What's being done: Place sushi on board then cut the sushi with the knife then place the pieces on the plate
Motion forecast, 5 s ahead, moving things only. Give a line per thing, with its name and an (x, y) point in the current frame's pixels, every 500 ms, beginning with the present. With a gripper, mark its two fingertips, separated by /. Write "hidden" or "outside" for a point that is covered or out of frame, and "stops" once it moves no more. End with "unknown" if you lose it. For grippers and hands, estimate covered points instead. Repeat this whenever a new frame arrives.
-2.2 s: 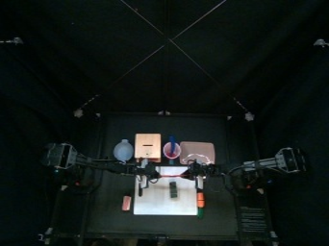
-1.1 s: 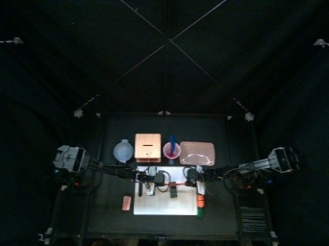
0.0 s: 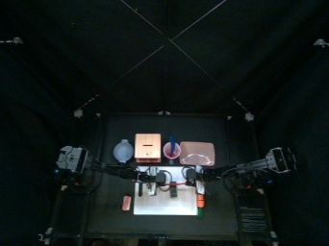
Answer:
robot's left gripper: (166, 184)/(166, 187) (166, 185)/(166, 187) (166, 184)/(165, 186) (166, 181)/(166, 183) (166, 180)/(166, 183) (165, 187)/(164, 190) (165, 188)/(164, 191) (165, 188)/(164, 191) (165, 189)/(164, 191) stops
robot's right gripper: (185, 184)/(185, 183) (185, 183)/(185, 182) (184, 184)/(184, 183) (183, 182)/(183, 181) (184, 182)/(184, 181) (184, 186)/(184, 185) (184, 187)/(184, 186) (184, 187)/(184, 186) (184, 188)/(184, 187) (184, 190)/(184, 189) (184, 193)/(184, 192)

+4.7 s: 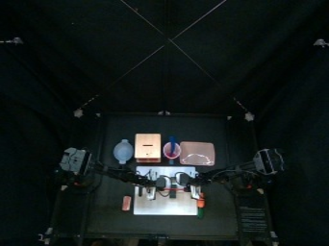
red knife: (175, 190) (175, 191) (175, 192) (175, 193) (176, 195) stops
robot's left gripper: (164, 190)/(164, 192) (164, 192)/(163, 195) (164, 192)/(163, 195) (164, 194)/(163, 196) (163, 196)/(163, 199) (163, 197)/(163, 200) (164, 197)/(163, 200) (164, 195)/(164, 198) (165, 193)/(164, 196) stops
robot's right gripper: (184, 191)/(184, 190) (184, 194)/(184, 193) (184, 194)/(184, 193) (185, 194)/(185, 193) (185, 198)/(185, 196) (185, 198)/(185, 197) (185, 198)/(185, 197) (185, 198)/(185, 197) (185, 199)/(185, 198) stops

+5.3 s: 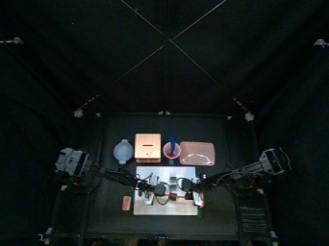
red knife: (176, 196) (176, 196) (176, 196) (176, 196) (176, 196) (176, 197) (175, 198) (175, 200) (176, 198) (182, 195) (190, 190)
robot's left gripper: (165, 192)/(164, 194) (165, 192)/(164, 194) (165, 192)/(164, 194) (165, 192)/(164, 194) (165, 192)/(165, 194) (165, 192)/(164, 195) (165, 193)/(164, 195) (164, 196)/(164, 199) (164, 197)/(164, 199) (168, 187)/(166, 196) (166, 179)/(163, 191)
robot's right gripper: (185, 201)/(185, 200) (185, 202)/(185, 201) (185, 202)/(185, 201) (185, 202)/(185, 200) (185, 202)/(185, 201) (185, 202)/(185, 201) (185, 204)/(185, 203) (186, 205)/(186, 204) (187, 206)/(187, 205) (191, 198)/(191, 197) (199, 194)/(199, 193)

